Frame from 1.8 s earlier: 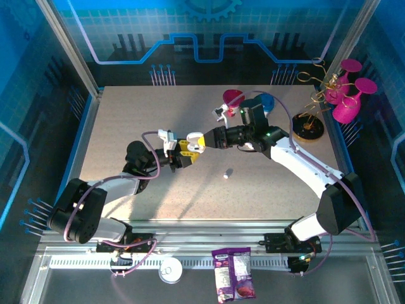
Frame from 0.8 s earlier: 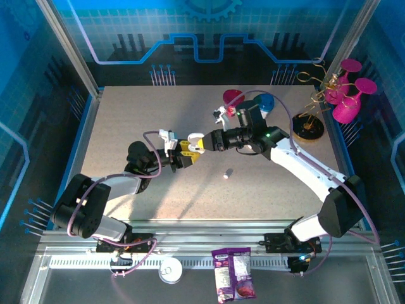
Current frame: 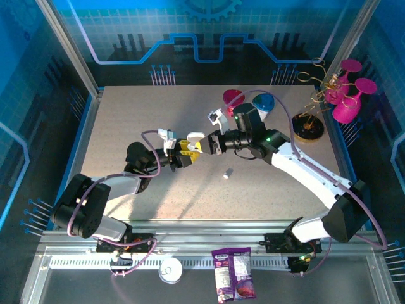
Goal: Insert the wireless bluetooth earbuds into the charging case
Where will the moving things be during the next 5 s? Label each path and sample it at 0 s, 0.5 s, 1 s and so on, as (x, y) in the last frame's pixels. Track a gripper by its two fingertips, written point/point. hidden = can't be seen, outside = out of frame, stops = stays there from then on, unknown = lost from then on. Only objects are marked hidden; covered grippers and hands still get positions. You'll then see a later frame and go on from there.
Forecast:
robot's right gripper: (198, 145)/(201, 143) (200, 145)/(206, 140) (206, 145)/(213, 140) (204, 147)/(210, 143) (206, 142)/(212, 137) (208, 147)/(213, 144) (205, 143)/(211, 140) (201, 140)/(207, 138) stops

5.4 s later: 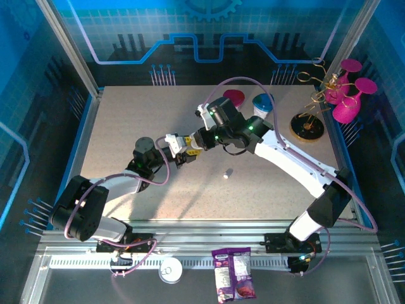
white wireless earbud: (226, 176) (226, 176) (226, 176) (226, 176) hidden hidden hidden hidden hidden (220, 170) (220, 170)
robot's right gripper: (197, 138)/(200, 137) (194, 141)/(197, 140) (193, 143)/(197, 142) (197, 141)/(205, 137) (230, 147)/(239, 146) (228, 173)/(237, 174) (220, 181)/(229, 182) (220, 178)/(228, 179) (216, 170)/(224, 171) (214, 164)/(222, 164) (222, 166)/(229, 168)

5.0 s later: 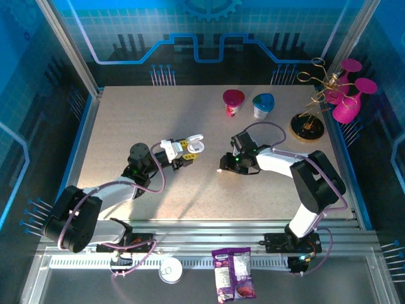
white wireless earbud: (220, 170) (220, 170) (219, 170) (218, 169) (216, 168) (214, 168) (212, 168) (211, 168) (211, 169) hidden hidden
robot's right gripper: (222, 166)/(229, 168) (220, 167)/(225, 169) (219, 168)/(223, 169) (217, 166)/(222, 167) (216, 165)/(220, 167) (213, 165)/(217, 167) (210, 164)/(214, 165) (210, 166)/(214, 167) (209, 167)/(213, 168) (215, 164)/(218, 164) (227, 150)/(231, 150)

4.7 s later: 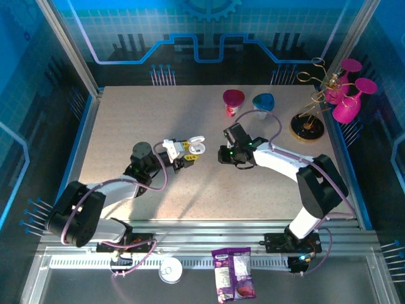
white earbud charging case: (197, 146) (202, 142) (204, 143) (205, 144) stops
white wireless earbud: (193, 149) (198, 145) (201, 145) (201, 146) (201, 146) (201, 147) (201, 148) (200, 148) (200, 148) hidden hidden
robot's left gripper: (196, 146)/(199, 154) (201, 141)/(204, 148) (205, 145)/(206, 151) stops
robot's right gripper: (221, 158)/(225, 158) (229, 147)/(233, 147) (214, 142)/(217, 141) (209, 145)/(212, 143) (207, 147)/(213, 143) (215, 135)/(226, 132) (212, 132)/(221, 134) (213, 141)/(222, 141) (211, 137)/(219, 136) (205, 138)/(216, 138) (210, 145)/(218, 147)

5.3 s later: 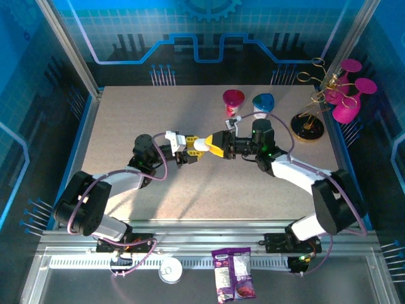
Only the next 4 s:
white earbud charging case: (202, 145) (205, 148) (209, 150) (213, 153) (217, 156) stops
robot's left gripper: (203, 143)/(204, 151) (202, 143)/(204, 150) (195, 142)/(202, 161) (190, 156)/(199, 176) (188, 156)/(198, 176) (164, 142)/(182, 156) (136, 145)/(157, 149) (134, 142)/(155, 143) (134, 142)/(154, 143)
robot's right gripper: (206, 142)/(209, 148) (203, 142)/(203, 145) (209, 143)/(211, 146) (213, 150)/(216, 152) (216, 152)/(223, 155) (226, 139)/(244, 141) (254, 142)/(277, 138) (263, 144)/(284, 142) (262, 142)/(283, 139)

